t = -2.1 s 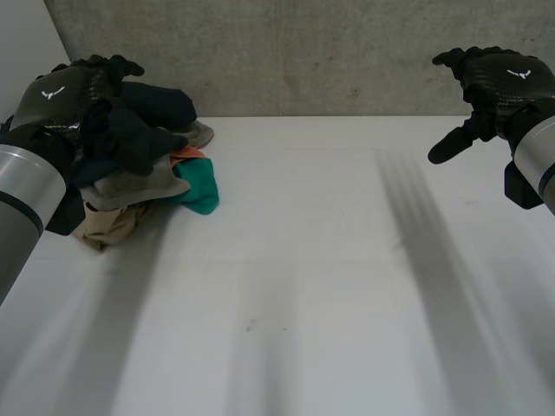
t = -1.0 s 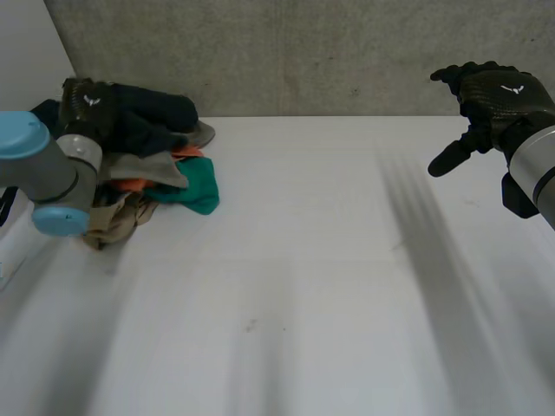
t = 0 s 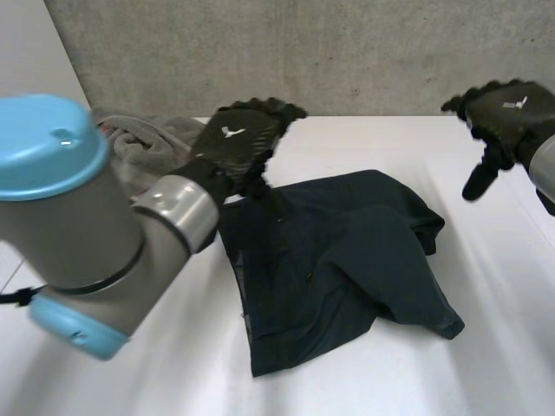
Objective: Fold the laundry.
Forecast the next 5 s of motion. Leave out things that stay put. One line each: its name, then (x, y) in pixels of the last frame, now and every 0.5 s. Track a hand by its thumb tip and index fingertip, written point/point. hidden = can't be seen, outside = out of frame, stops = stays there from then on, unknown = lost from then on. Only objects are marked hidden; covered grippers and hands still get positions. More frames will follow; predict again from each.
dark navy shorts: (334, 264) (334, 264) (342, 258) (353, 250) (360, 245) (361, 244) (359, 216) (360, 165) (373, 158) (385, 152) (370, 172)
left robot hand: (283, 217)/(305, 114) (272, 341)/(294, 274) (316, 328)/(350, 258) (378, 271)/(427, 188) (355, 269)/(401, 179) (255, 328)/(274, 256) (250, 253)/(261, 212) (212, 146)/(226, 104) (235, 187)/(248, 125) (257, 227)/(270, 146) (209, 189)/(220, 126)
right robot hand: (467, 198)/(443, 108) (452, 280)/(421, 201) (462, 282)/(435, 203) (481, 259)/(461, 175) (485, 259)/(456, 181) (463, 279)/(420, 227) (474, 213)/(454, 181) (508, 119)/(494, 86) (465, 112)/(449, 83) (422, 104)/(404, 80) (451, 119)/(432, 96)

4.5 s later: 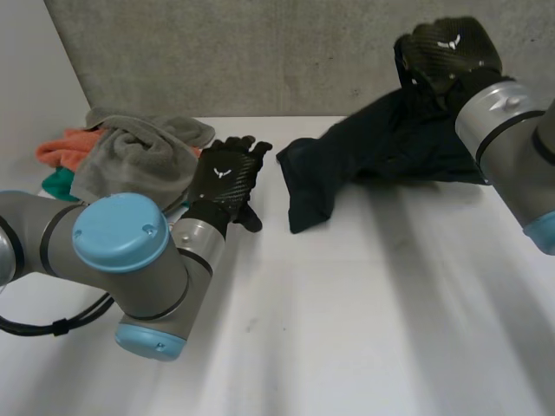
dark navy shorts: (386, 152) (369, 173) (353, 193) (333, 201) (308, 165) (322, 242) (332, 260) (334, 221) (334, 231) (351, 232) (325, 227)
left robot hand: (258, 229)/(271, 146) (207, 188)/(218, 125) (156, 147)/(165, 104) (186, 126)/(196, 100) (187, 140)/(195, 114) (195, 286)/(212, 246) (206, 272)/(226, 229) (232, 156)/(244, 117) (224, 184)/(245, 107) (224, 222)/(246, 140) (206, 213)/(225, 119)
right robot hand: (421, 104)/(402, 80) (452, 120)/(433, 97) (484, 136)/(464, 114) (455, 145)/(438, 125) (431, 131)/(416, 111) (460, 257)/(432, 228) (460, 262)/(431, 230) (418, 179)/(401, 147) (453, 225)/(419, 182) (477, 243)/(462, 215) (286, 243)/(273, 212)

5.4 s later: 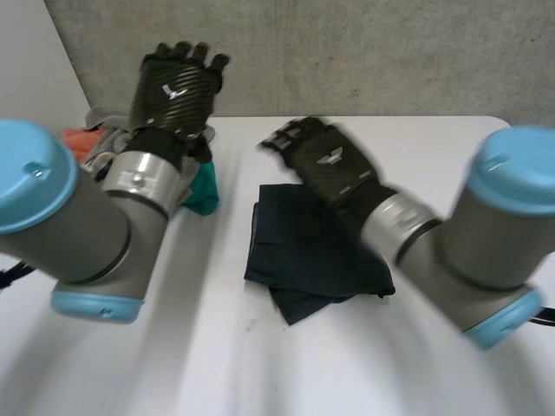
dark navy shorts: (317, 248) (317, 251) (317, 251) (330, 242) (408, 196) (493, 169) (500, 176) stops
gray towel: (140, 164) (140, 164) (140, 164) (140, 164) (140, 164) (140, 164) (140, 164) (143, 164) (168, 87) (288, 232) (317, 273)
left robot hand: (206, 159)/(226, 58) (277, 270)/(296, 208) (273, 218)/(303, 132) (322, 236)/(388, 140) (319, 229)/(385, 132) (305, 205)/(362, 104) (266, 150)/(301, 40) (156, 153)/(171, 106) (140, 83)/(155, 49) (284, 226)/(313, 157) (232, 267)/(259, 206)
right robot hand: (310, 201)/(261, 145) (365, 266)/(343, 203) (395, 249)/(379, 174) (383, 277)/(365, 217) (457, 193)/(448, 168) (533, 160)/(534, 117) (518, 126)/(520, 44) (433, 237)/(394, 162) (424, 260)/(378, 185) (456, 233)/(428, 150) (431, 262)/(403, 194)

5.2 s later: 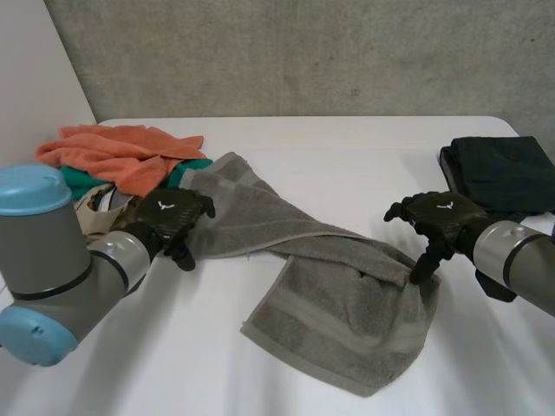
gray towel: (317, 273) (318, 275) (325, 279) (319, 258) (312, 238) (305, 214) (297, 187) (290, 149) (286, 74) (299, 153) (310, 212)
left robot hand: (189, 268)/(212, 215) (224, 240)/(242, 200) (213, 187)/(222, 163) (205, 217)/(217, 190) (196, 247)/(211, 218) (168, 238)/(184, 206) (112, 173)/(124, 137) (68, 121)/(76, 82) outside (176, 176)/(185, 147) (163, 263)/(183, 228)
right robot hand: (415, 280)/(385, 219) (416, 275)/(387, 221) (422, 266)/(386, 218) (424, 266)/(394, 228) (426, 267)/(403, 239) (447, 241)/(427, 219) (497, 175)/(477, 153) (538, 123)/(517, 101) outside (460, 165)/(448, 143) (487, 244)/(472, 226)

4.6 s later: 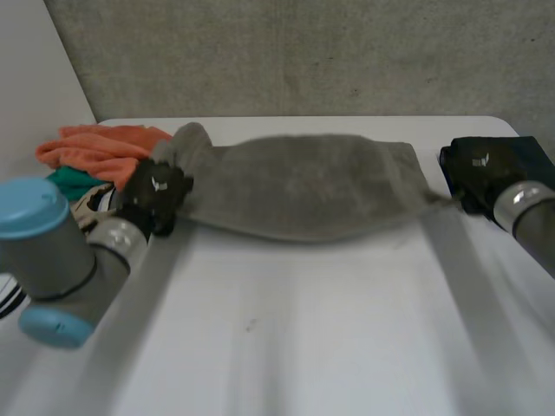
gray towel: (299, 185) (312, 218) (312, 218) (316, 250) (325, 283) (330, 257) (330, 252) stops
left robot hand: (170, 225)/(189, 191) (161, 272)/(181, 237) (158, 263)/(172, 234) (140, 299)/(158, 267) (142, 304)/(164, 270) (192, 208)/(206, 175) (199, 232)/(224, 168) (195, 259)/(226, 180) (194, 258)/(224, 174) (194, 256)/(222, 170) (192, 252)/(220, 164)
right robot hand: (467, 208)/(453, 189) (493, 253)/(477, 236) (489, 257)/(475, 241) (514, 286)/(497, 260) (534, 283)/(515, 250) (485, 205)/(468, 174) (488, 255)/(469, 213) outside (521, 292)/(497, 243) (548, 273)/(533, 241) (521, 272)/(502, 234)

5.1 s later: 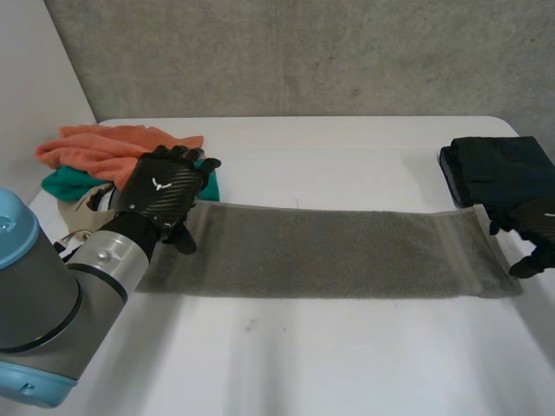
gray towel: (330, 252) (331, 252) (331, 252) (335, 253) (374, 263) (329, 270) (314, 271) (317, 273) (321, 276) (307, 281) (302, 283)
left robot hand: (192, 251)/(219, 163) (190, 247)/(217, 157) (189, 245)/(215, 154) (189, 247)/(214, 155) (186, 242)/(211, 148) (172, 241)/(196, 144) (241, 251)/(276, 158) (239, 257)/(271, 167) (216, 263)/(238, 173) (193, 259)/(210, 167) (276, 274)/(295, 184)
right robot hand: (512, 273)/(493, 232) outside outside (506, 287)/(490, 257) outside (231, 316)/(214, 303) (349, 319)/(311, 254) (385, 296)/(350, 236) (392, 267)/(368, 230) (276, 291)/(263, 240) (338, 283)/(319, 206)

